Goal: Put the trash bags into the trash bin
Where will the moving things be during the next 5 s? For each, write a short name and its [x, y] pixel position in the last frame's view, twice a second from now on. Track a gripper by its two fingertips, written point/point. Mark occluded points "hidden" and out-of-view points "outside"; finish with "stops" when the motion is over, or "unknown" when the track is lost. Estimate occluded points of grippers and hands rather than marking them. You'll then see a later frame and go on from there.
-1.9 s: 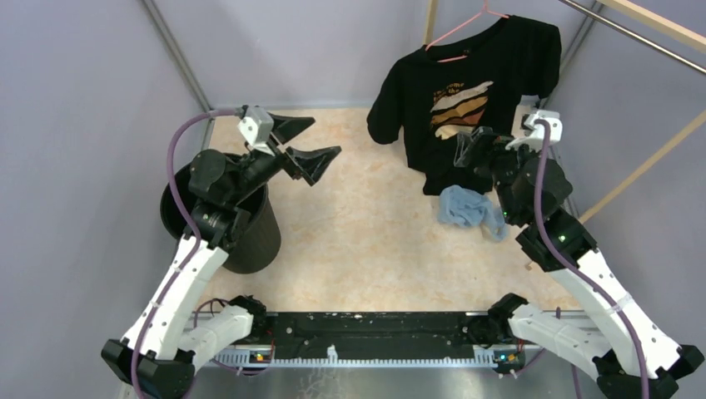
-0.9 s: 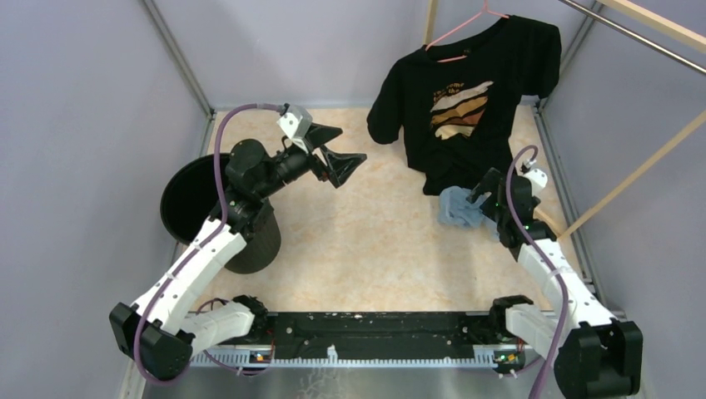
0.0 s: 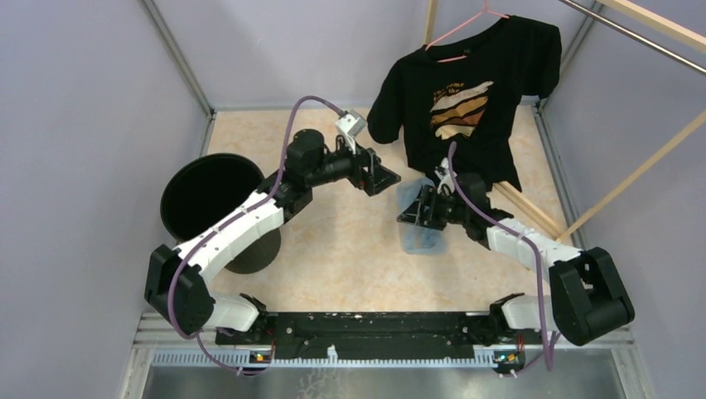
light blue plastic trash bag: [421, 216] [416, 215] [408, 215] [398, 221] [399, 223] [399, 225] [398, 217] [376, 182] [375, 181] [374, 181] [388, 182]
robot's left gripper: [381, 161]/[400, 177] [382, 171]/[404, 182] [381, 175]/[403, 184] [385, 189]/[403, 192] [381, 193]/[400, 192] [382, 205]/[399, 203] [380, 189]/[380, 189] [366, 163]/[366, 163] [366, 163]/[366, 163] [367, 164]/[367, 164] [359, 161]/[369, 162]
robot's right gripper: [400, 217]/[413, 220] [414, 220]/[430, 220] [417, 211]/[437, 212] [411, 223]/[411, 223] [414, 221]/[414, 221] [413, 225]/[414, 225] [421, 225]/[422, 225] [410, 224]/[429, 219] [388, 222]/[416, 210] [382, 211]/[402, 203] [418, 191]/[418, 191]

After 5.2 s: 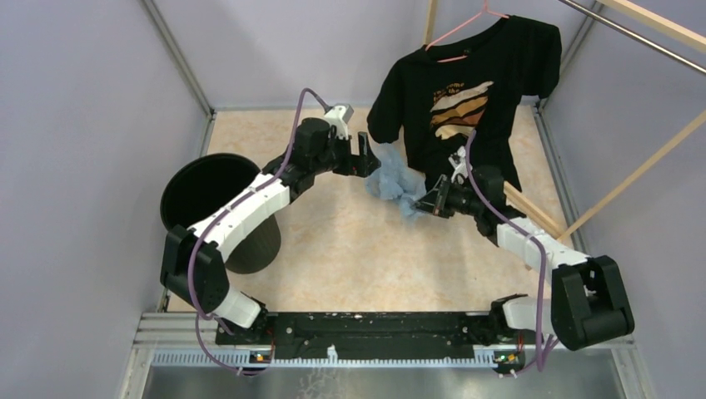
light blue plastic trash bag: [394, 183] [405, 182] [412, 190] [407, 210] [406, 213] [405, 214] [404, 217] [401, 208] [399, 196] [396, 185] [364, 190]
robot's left gripper: [354, 159]/[380, 163] [363, 177]/[381, 178] [368, 184]/[385, 185] [371, 183]/[390, 186] [376, 181]/[399, 188] [384, 189]/[402, 195] [391, 187]/[406, 194] [376, 173]/[376, 173] [349, 144]/[349, 144] stops
robot's right gripper: [412, 204]/[412, 204] [419, 206]/[419, 206] [418, 212]/[418, 212] [408, 238]/[408, 238] [407, 239]/[407, 239] [405, 240]/[405, 240] [403, 242]/[403, 242] [417, 238]/[417, 238] [438, 224]/[438, 224] [431, 211]/[440, 211] [402, 207]/[422, 202]

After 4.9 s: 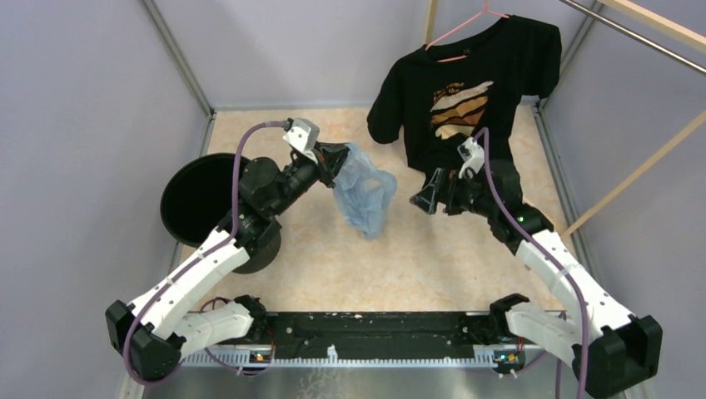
light blue plastic trash bag: [364, 190] [367, 193] [365, 191] [360, 190] [347, 185] [344, 196] [351, 190] [366, 173] [375, 199] stops
robot's left gripper: [352, 146]/[352, 146] [353, 148]/[353, 148] [330, 139]/[330, 139] [322, 137]/[322, 137] [338, 137]/[338, 137] [348, 152]/[348, 152] [346, 146]/[346, 146] [377, 170]/[386, 175] [362, 157]/[390, 175] [336, 146]/[370, 158] [336, 148]/[370, 160]
robot's right gripper: [411, 199]/[433, 197] [371, 219]/[392, 213] [390, 223]/[391, 223] [391, 217]/[392, 217] [386, 196]/[404, 197] [389, 216]/[408, 214] [354, 209]/[363, 214] [371, 167]/[384, 172] [426, 201]/[450, 206] [405, 242]/[432, 239] [387, 236]/[415, 232]

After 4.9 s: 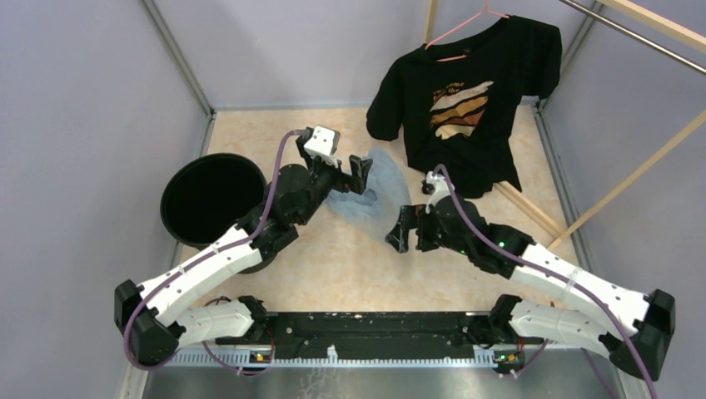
light blue plastic trash bag: [373, 199] [376, 198] [406, 199] [407, 197] [407, 195] [407, 195] [407, 196] [418, 152] [432, 93] [396, 156] [404, 120]
robot's left gripper: [337, 148]/[370, 160] [337, 149]/[371, 161] [362, 162]/[393, 173] [351, 181]/[380, 185] [335, 197]/[358, 197] [335, 204]/[352, 203] [346, 209]/[348, 209] [343, 194]/[343, 194] [363, 68]/[363, 68] [346, 237]/[346, 237] [302, 113]/[302, 113]
robot's right gripper: [387, 237]/[415, 231] [403, 230]/[407, 230] [458, 216]/[458, 216] [460, 217]/[461, 217] [456, 215]/[456, 215] [454, 215]/[455, 215] [452, 216]/[452, 216] [443, 230]/[443, 230] [446, 97]/[446, 97] [427, 244]/[427, 244] [496, 138]/[496, 137]

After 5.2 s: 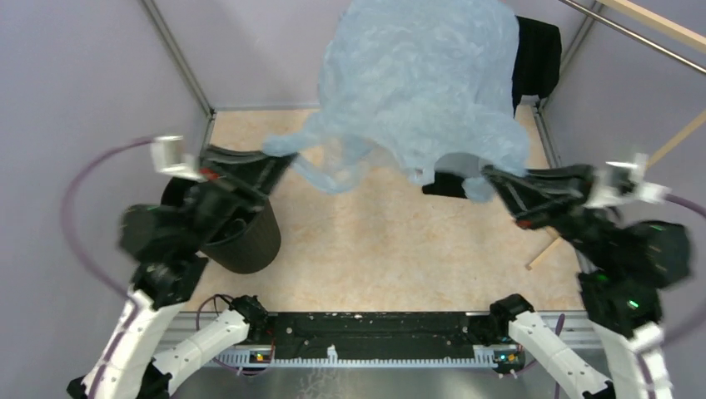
light blue plastic trash bag: [415, 88] [387, 202] [388, 190] [401, 188] [444, 163] [394, 213] [392, 222] [391, 231] [393, 227] [396, 220] [406, 216]
black round trash bin: [219, 212] [194, 217] stops
robot's left gripper: [302, 145]/[302, 145] [330, 184]/[330, 184] [355, 176]/[355, 176] [340, 133]/[340, 133] [345, 215]/[345, 215] [384, 207]/[384, 207] [403, 207]/[403, 207] [412, 191]/[412, 191] [416, 191]/[416, 191] [336, 186]/[364, 189] [232, 211]/[270, 200]
robot's right gripper: [480, 162]/[480, 162] [437, 193]/[437, 193] [466, 187]/[466, 187] [474, 161]/[474, 161] [434, 220]/[434, 220] [427, 191]/[427, 191] [412, 209]/[413, 207] [402, 212]/[414, 201] [392, 205]/[402, 201] [416, 197]/[416, 196] [421, 196]/[421, 196]

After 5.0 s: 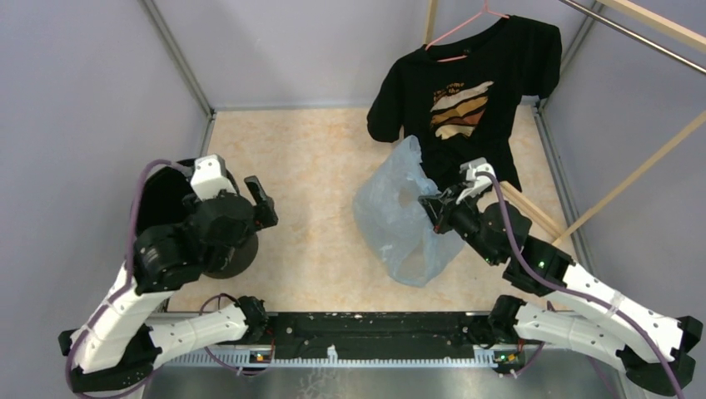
light blue plastic trash bag: [406, 216] [416, 218] [420, 223] [429, 216] [456, 200] [529, 188] [544, 200] [427, 165] [377, 139] [349, 175] [377, 164]
black round trash bin: [194, 217] [194, 217] [194, 217] [222, 213] [290, 204] [350, 209] stops
robot's left gripper: [232, 210]/[271, 199] [221, 203]/[261, 193] [223, 194]/[252, 187] [253, 190]/[254, 190] [342, 199]/[342, 199] [398, 217]/[400, 218] [371, 223]/[396, 235] [310, 229]/[325, 236] [297, 235]/[316, 241] [278, 214]/[292, 223] [333, 180]/[367, 189]
robot's right gripper: [421, 196]/[421, 196] [430, 197]/[430, 197] [432, 199]/[432, 199] [442, 197]/[443, 197] [492, 182]/[492, 181] [580, 180]/[581, 180] [534, 154]/[534, 154] [358, 127]/[358, 127] [470, 105]/[471, 105] [434, 155]/[434, 155] [434, 151]/[434, 151]

